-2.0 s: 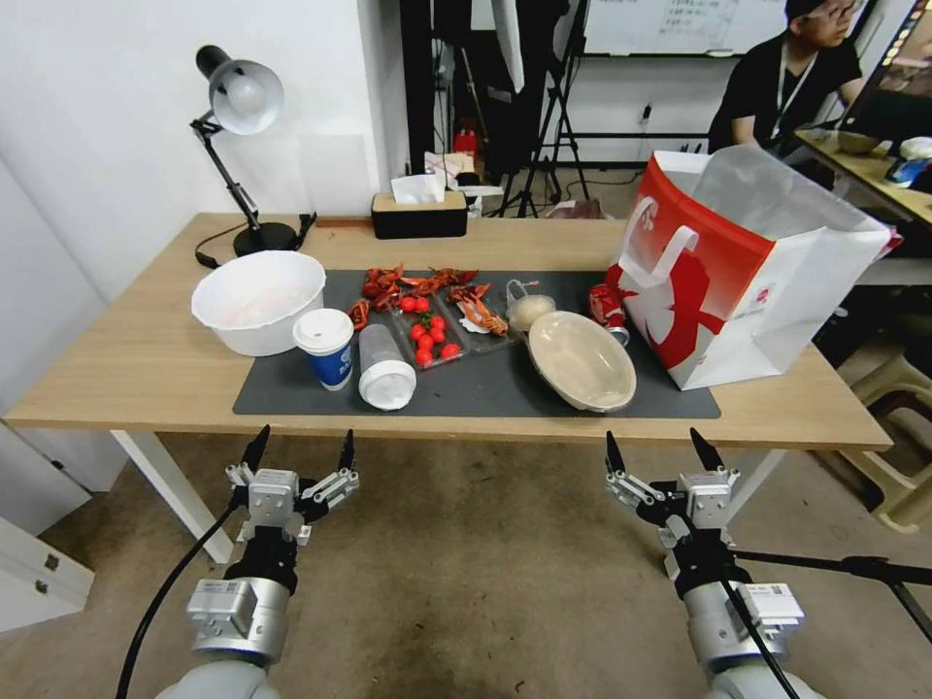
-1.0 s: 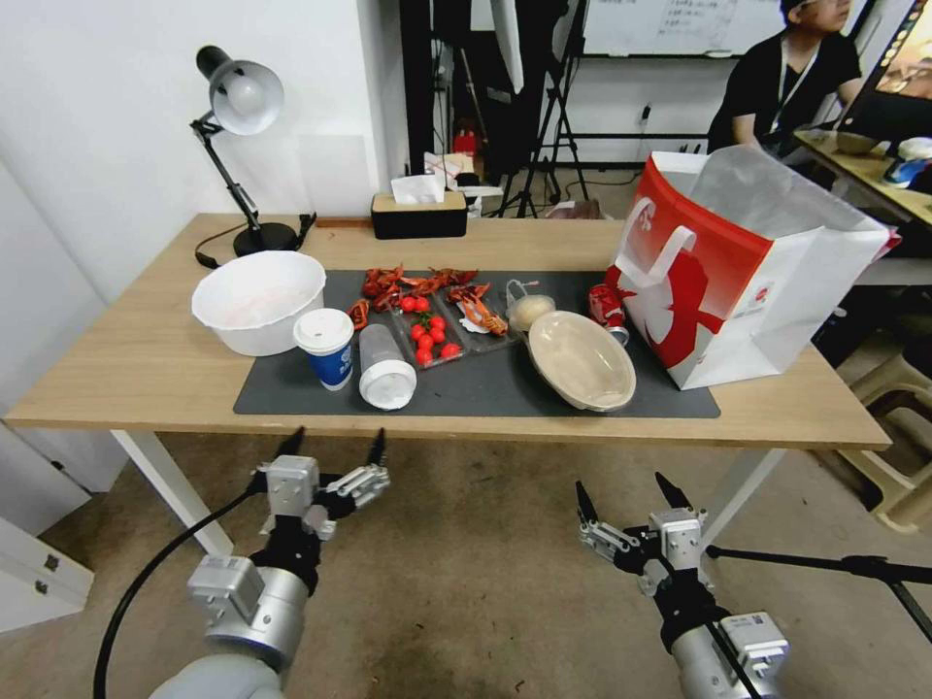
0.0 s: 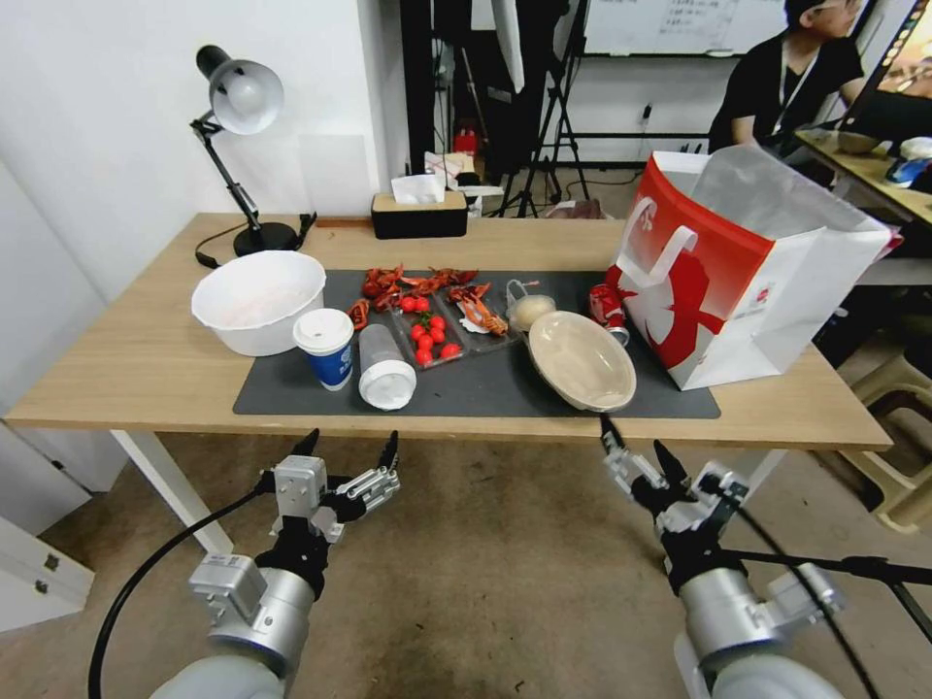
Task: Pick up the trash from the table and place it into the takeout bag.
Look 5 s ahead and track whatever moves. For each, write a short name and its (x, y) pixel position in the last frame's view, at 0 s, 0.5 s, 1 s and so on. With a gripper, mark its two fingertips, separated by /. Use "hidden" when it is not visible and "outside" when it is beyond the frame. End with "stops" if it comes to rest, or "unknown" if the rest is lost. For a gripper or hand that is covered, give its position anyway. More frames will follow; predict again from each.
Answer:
beige paper bowl: (581, 361) (581, 361) (581, 361) (585, 352) (591, 340) (667, 225) (813, 156) (779, 233) hidden hidden hidden
robot's right gripper: (656, 443)/(603, 418) (644, 421)/(620, 380) (611, 416)/(598, 372) (604, 403)/(600, 383) (619, 381)/(619, 381) (711, 271)/(710, 271) (894, 171)/(894, 171) (868, 191)/(840, 184) (874, 215)/(808, 199) (893, 193)/(799, 194) (737, 381)/(664, 390)

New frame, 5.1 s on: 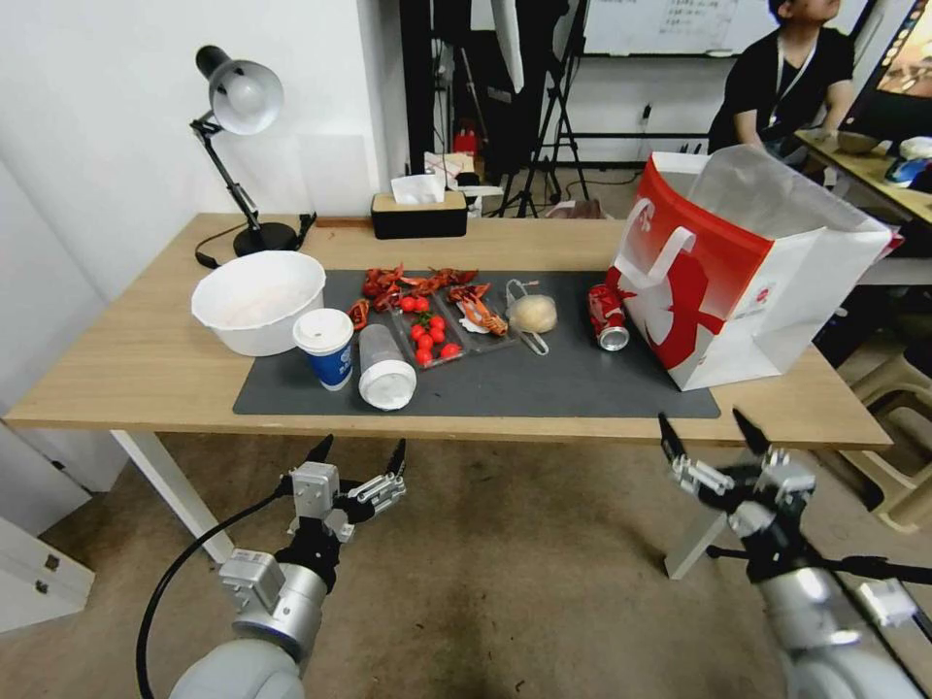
robot's right gripper: (734, 403)/(663, 410) (701, 450)/(634, 453) (701, 444)/(634, 448) (698, 416)/(630, 421) (689, 372)/(619, 379) (669, 324)/(603, 328) (633, 301)/(572, 302) (653, 317)/(591, 311) (636, 328)/(578, 321) (627, 334)/(583, 326) (621, 337)/(592, 331)

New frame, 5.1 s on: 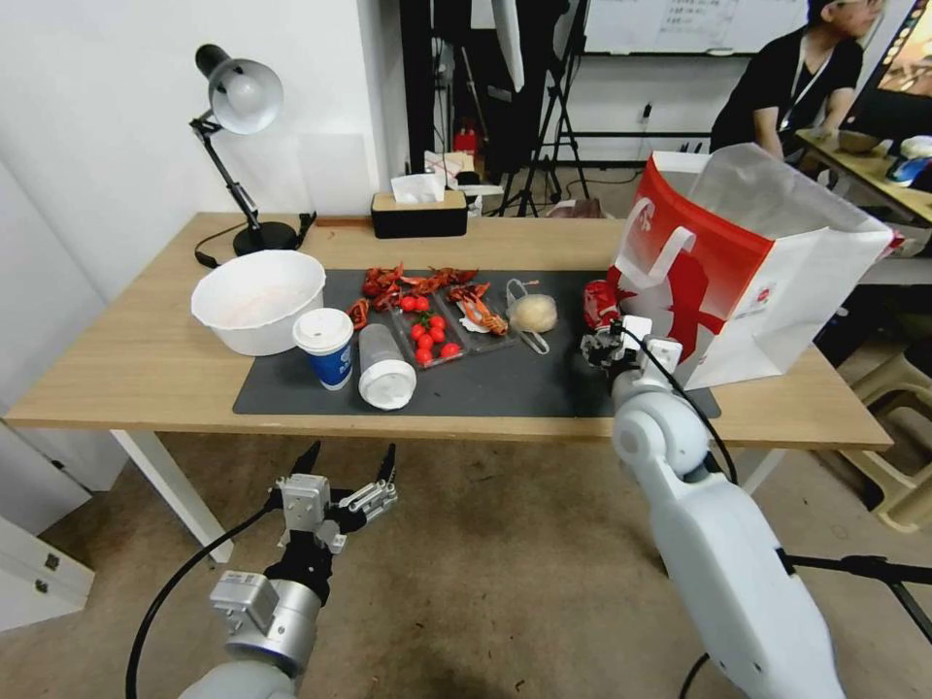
crushed red soda can: (604, 313) (670, 243) (737, 172) (776, 130) hidden hidden hidden hidden hidden hidden hidden
robot's right gripper: (621, 338)/(592, 331) (613, 346)/(581, 342) (745, 193)/(704, 188) (812, 176)/(750, 161) (795, 190)/(721, 173) (688, 294)/(617, 304) (693, 400)/(621, 402) (689, 448)/(620, 444) (646, 356)/(583, 357) (613, 310)/(556, 309) (579, 291)/(526, 284)

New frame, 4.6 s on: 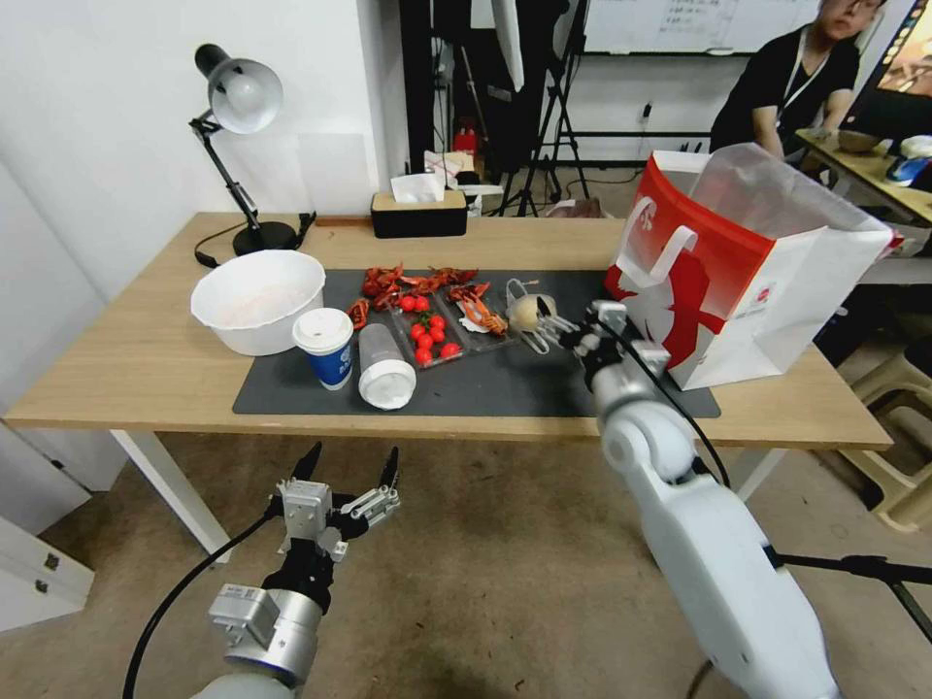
bun in clear plastic bag: (532, 315) (532, 315) (532, 315) (549, 308) (567, 302) (644, 240) (768, 147) (792, 150) (769, 166) hidden hidden
robot's right gripper: (608, 306)/(551, 305) (576, 294)/(523, 286) (557, 312)/(521, 307) (556, 316)/(549, 315) (589, 301)/(586, 301) (608, 264)/(605, 264) (806, 115)/(802, 115) (848, 115)/(837, 114) (818, 161)/(761, 156) (823, 166)/(740, 158) (736, 219)/(661, 224)

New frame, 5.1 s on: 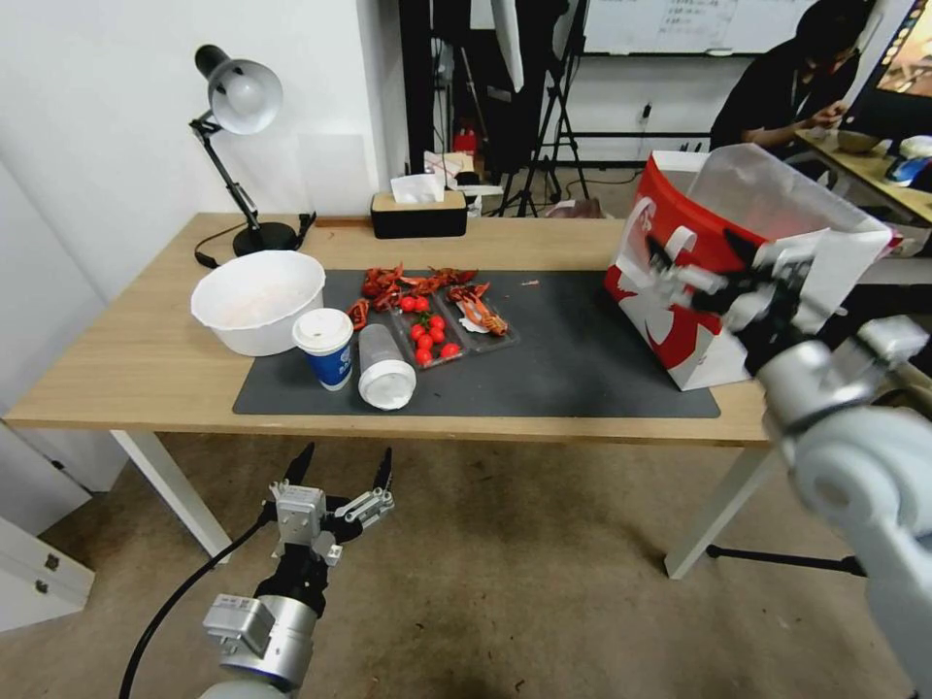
blue paper cup with white lid: (326, 348) (326, 348) (326, 348) (326, 348) (326, 348) (326, 348) (326, 348) (324, 347) (318, 338) (322, 327) (331, 295)
robot's left gripper: (316, 447)/(389, 452) (317, 445)/(389, 450) (319, 443)/(390, 449) (317, 439)/(388, 445) (279, 401)/(346, 394) (276, 370)/(336, 364) (286, 362)/(342, 361) (291, 359)/(343, 362) (289, 347)/(338, 350) (325, 341)/(344, 344) (334, 303)/(334, 303)
robot's right gripper: (720, 241)/(645, 249) (704, 354)/(630, 360) (704, 425)/(631, 426) (701, 448)/(630, 446) (686, 436)/(618, 438) (690, 438)/(621, 439) (691, 444)/(621, 443) stops

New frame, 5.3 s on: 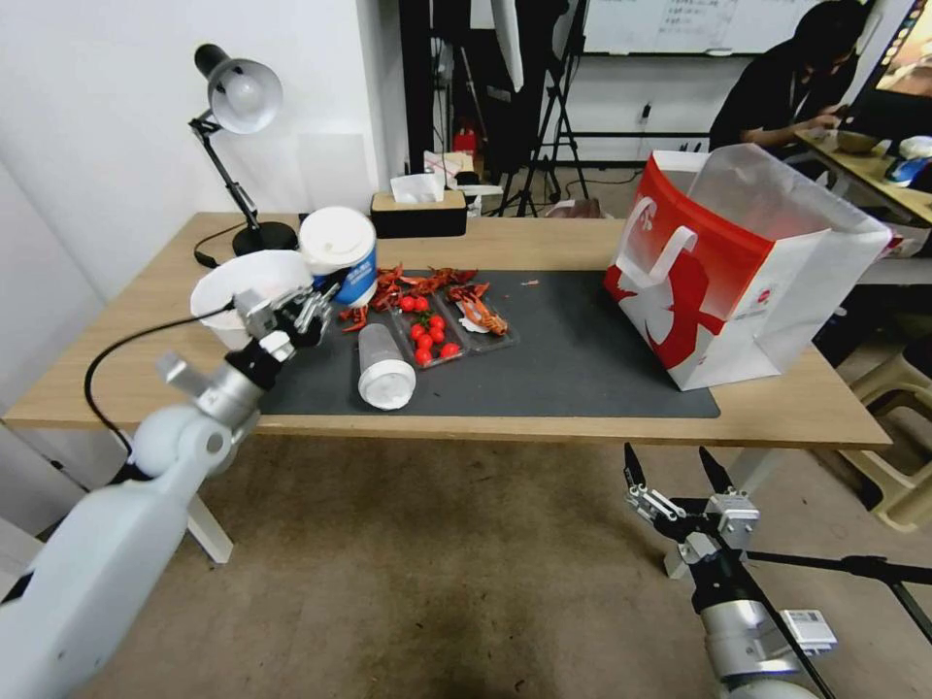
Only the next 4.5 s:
blue paper cup with white lid: (341, 256) (460, 197) (572, 150) (631, 144) (690, 138) (737, 133) hidden hidden hidden hidden
robot's left gripper: (346, 267)/(346, 267) (444, 217)/(444, 218) (585, 161)/(585, 161) (704, 132)/(704, 132) (713, 121)/(713, 121) (742, 157)/(742, 158) (750, 162)/(762, 180) (731, 131)/(768, 179) (663, 120)/(731, 152) (518, 160)/(587, 182)
robot's right gripper: (699, 449)/(627, 446) (699, 449)/(626, 445) (705, 448)/(630, 442) (709, 448)/(633, 440) (715, 452)/(638, 442) (725, 456)/(648, 446) (736, 457)/(657, 446) (732, 456)/(654, 444) (728, 458)/(651, 447) (726, 460)/(648, 451)

